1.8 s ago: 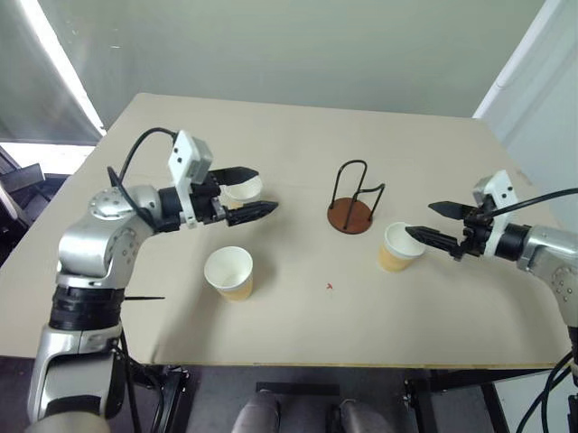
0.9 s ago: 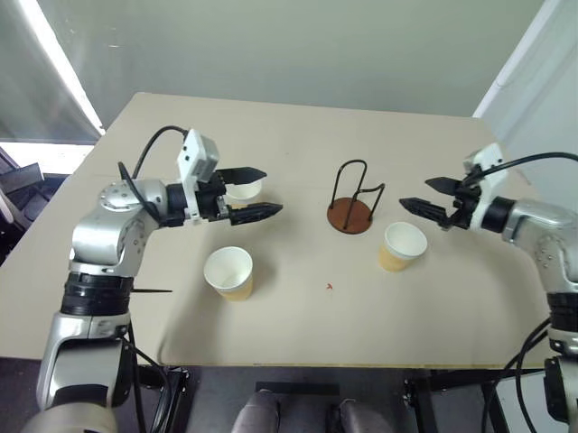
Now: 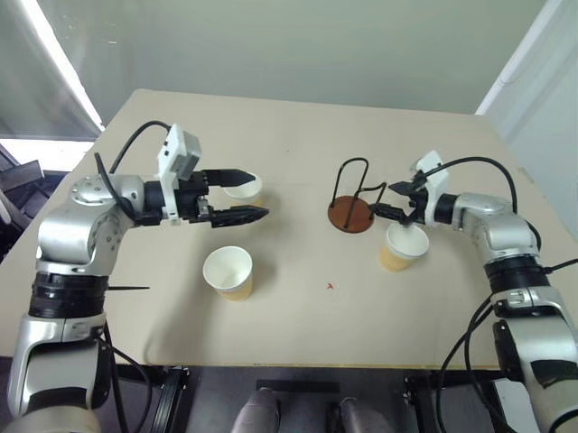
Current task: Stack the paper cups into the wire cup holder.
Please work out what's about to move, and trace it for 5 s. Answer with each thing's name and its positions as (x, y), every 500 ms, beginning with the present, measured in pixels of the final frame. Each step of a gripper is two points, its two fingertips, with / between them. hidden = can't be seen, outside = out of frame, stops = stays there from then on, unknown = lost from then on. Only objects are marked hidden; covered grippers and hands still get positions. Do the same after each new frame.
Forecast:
wire cup holder with wooden base: (354, 200) (354, 200) (347, 200) (333, 235) (322, 268) (320, 276) (324, 279) stops
left gripper: (256, 178)/(269, 211) (256, 180)/(269, 212) (254, 186)/(263, 224) (260, 208)/(256, 257) (262, 231)/(251, 285) (261, 237)/(251, 291) (262, 236)/(253, 290) (262, 237)/(254, 290) (249, 248)/(242, 301) (237, 260)/(229, 312) (236, 261)/(228, 310)
right gripper: (388, 187)/(367, 207) (378, 187)/(371, 195) (370, 188)/(367, 192) (357, 217)/(356, 222) (342, 247)/(341, 252) (343, 252)/(342, 267) (354, 250)/(351, 281) (364, 243)/(360, 286) (374, 234)/(372, 279) (384, 225)/(385, 272) (383, 223)/(385, 272)

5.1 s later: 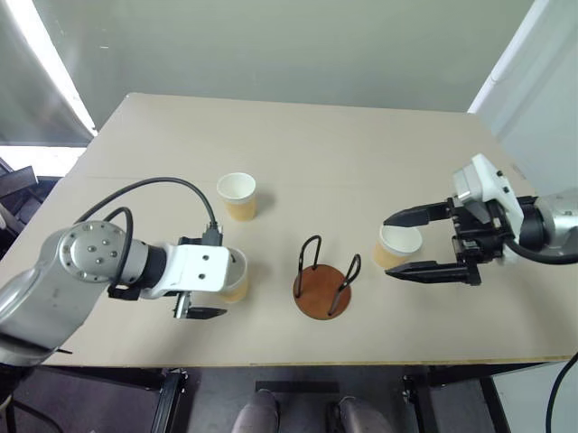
yellow and white paper cup: (229, 273) (224, 274) (243, 226) (275, 205) (326, 201) (336, 212) (338, 228) (334, 242) (332, 268) (331, 273) (331, 273)
left gripper: (236, 262)/(228, 310) (228, 285)/(228, 294) (241, 237)/(247, 247) (269, 211)/(276, 225) (316, 206)/(322, 222) (328, 216)/(332, 232) (330, 231)/(333, 247) (327, 243)/(329, 259) (349, 224)/(331, 266) (319, 169)/(314, 219) (291, 167)/(297, 216)
right gripper: (383, 223)/(385, 272) (383, 219)/(384, 269) (389, 207)/(395, 263) (408, 193)/(405, 253) (428, 182)/(417, 242) (435, 178)/(422, 239) (435, 175)/(423, 236) (435, 173)/(421, 235) (434, 173)/(420, 232) (426, 197)/(416, 248) (413, 223)/(414, 266)

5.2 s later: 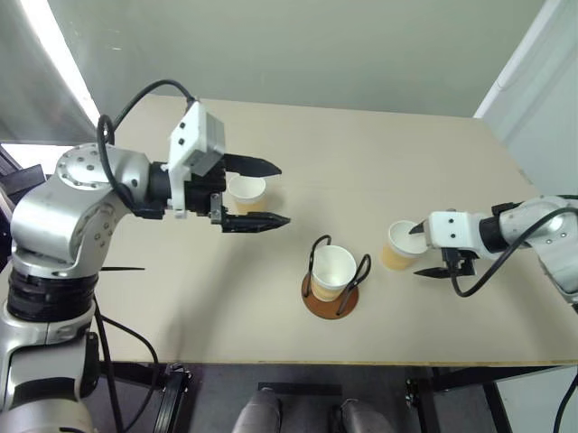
yellow and white paper cup: (402, 246) (406, 244) (393, 221) (368, 209) (349, 237) (340, 255) (333, 269) stops
left gripper: (282, 172)/(291, 220) (281, 175)/(290, 222) (276, 189)/(277, 240) (274, 186)/(273, 236) (276, 181)/(276, 230) (273, 174)/(278, 221) (269, 167)/(275, 213) (256, 167)/(259, 210) (248, 172)/(250, 215) (242, 179)/(243, 222) (245, 193)/(247, 220)
right gripper: (408, 233)/(413, 272) (407, 251)/(404, 260) (400, 230)/(392, 243) (379, 222)/(369, 237) (357, 230)/(352, 249) (344, 196)/(342, 228) (335, 163)/(335, 205) (348, 137)/(343, 179) (356, 135)/(351, 177) (362, 135)/(356, 176) (370, 135)/(362, 175)

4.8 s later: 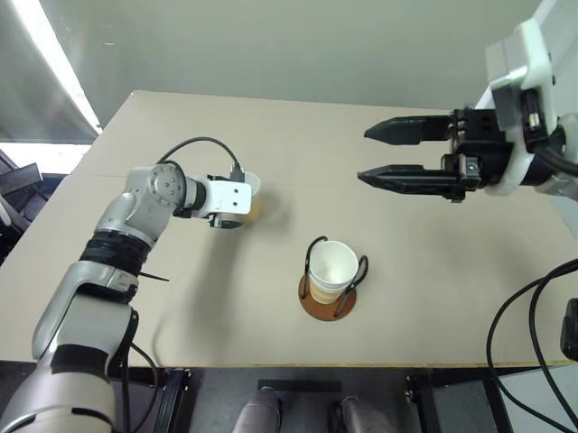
yellow and white paper cup: (243, 196) (241, 197) (289, 185) (327, 177) (348, 203) (348, 214) (342, 223) (337, 229) (336, 233) (333, 237) (334, 240)
left gripper: (242, 183)/(243, 224) (250, 207)/(252, 216) (287, 190)/(297, 208) (318, 178)/(331, 202) (337, 201)/(348, 227) (338, 213)/(348, 239) (334, 222)/(342, 248) (331, 228)/(338, 253) (329, 231)/(337, 256) (329, 233)/(328, 262) (330, 234)/(315, 273)
right gripper: (364, 134)/(357, 175) (378, 137)/(370, 175) (410, 182)/(406, 218) (425, 194)/(421, 232) (455, 179)/(449, 219) (471, 172)/(464, 213) (477, 167)/(470, 209) (476, 167)/(469, 208) (476, 165)/(469, 206) stops

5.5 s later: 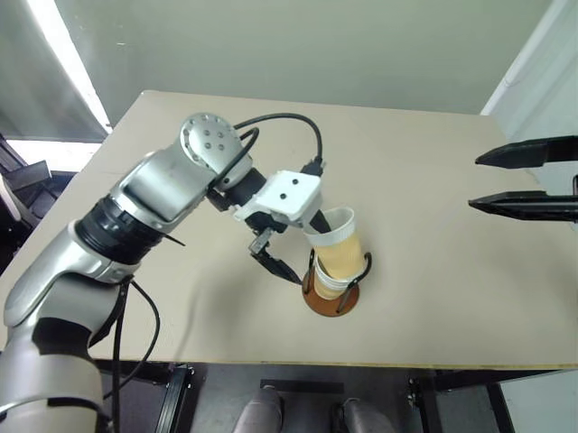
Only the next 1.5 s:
yellow and white paper cup: (334, 243) (335, 243) (337, 258) (338, 262)
left gripper: (332, 236)/(303, 283) (335, 245)/(305, 298) (340, 252)/(307, 302) (343, 226)/(317, 274)

